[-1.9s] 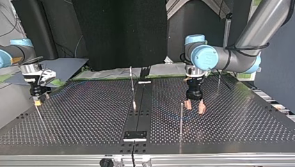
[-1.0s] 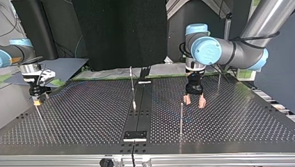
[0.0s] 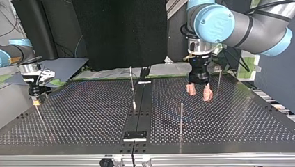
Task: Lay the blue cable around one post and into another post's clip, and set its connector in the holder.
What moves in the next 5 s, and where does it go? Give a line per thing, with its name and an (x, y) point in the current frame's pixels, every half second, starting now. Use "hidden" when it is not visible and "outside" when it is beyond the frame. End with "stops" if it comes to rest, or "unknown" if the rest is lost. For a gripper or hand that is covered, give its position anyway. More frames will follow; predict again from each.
robot's left gripper: (199, 90) (184, 83) (175, 87) (178, 95) (182, 97) (185, 95) (191, 96) (192, 96) (192, 96) stops

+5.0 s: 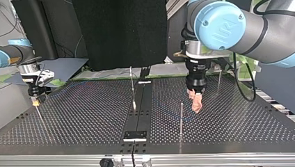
robot's left gripper: (194, 96) (188, 89) (168, 79) (156, 67) (156, 61) (163, 52) (167, 44) (165, 49) (168, 56) (170, 60) (172, 62)

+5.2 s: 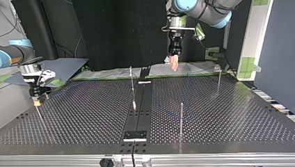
robot's right gripper: (41, 100) (41, 100) (41, 100) (40, 100) (41, 100) (41, 100) (42, 100) (45, 100) (46, 100) (48, 100) (50, 99)

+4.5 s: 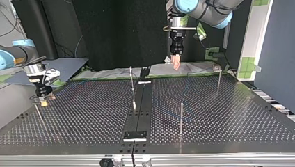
robot's left gripper: (175, 61) (175, 61) (175, 60) (175, 61) (176, 61) (175, 61) (174, 57) (173, 53) (173, 52) (175, 51) (177, 50)
robot's right gripper: (48, 100) (50, 99) (52, 97) (52, 97) (51, 95) (52, 93) (68, 87) (84, 78) (96, 74) (106, 66) (121, 59)

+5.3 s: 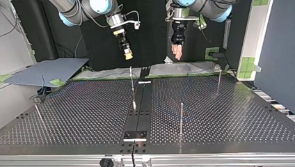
robot's right gripper: (129, 55) (122, 55) (124, 55) (129, 53) stops

